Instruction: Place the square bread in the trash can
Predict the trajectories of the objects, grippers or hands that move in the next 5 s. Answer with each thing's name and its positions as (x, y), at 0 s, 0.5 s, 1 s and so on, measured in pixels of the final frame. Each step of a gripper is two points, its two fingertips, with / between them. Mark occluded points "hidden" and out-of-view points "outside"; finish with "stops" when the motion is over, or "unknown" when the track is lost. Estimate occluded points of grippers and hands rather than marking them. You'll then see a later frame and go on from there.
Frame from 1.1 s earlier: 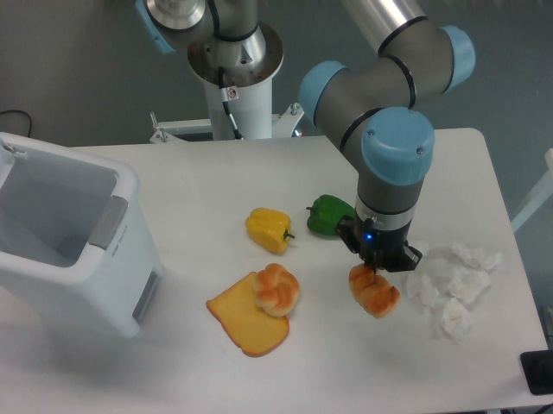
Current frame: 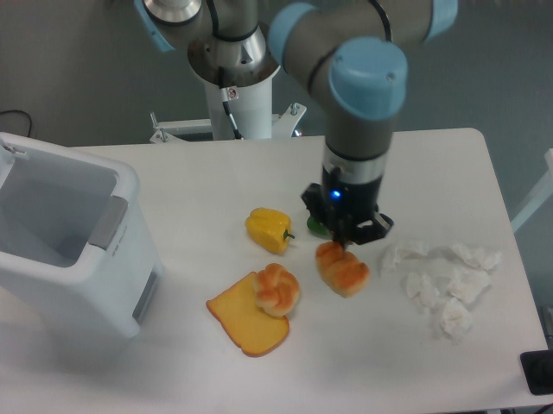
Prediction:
golden square bread roll: (342, 269) (248, 253) (158, 236) (78, 219) (23, 201) (16, 191) hidden hidden hidden hidden hidden
gripper: (348, 249)/(341, 245) (269, 234)/(262, 231) (157, 211)/(150, 207) (92, 199)/(84, 193) (70, 206)/(25, 164) (65, 207)/(21, 164) (72, 212)/(27, 170) (101, 219)/(52, 178) (194, 240)/(136, 210) (286, 274)/(241, 243) (347, 283)/(308, 250)

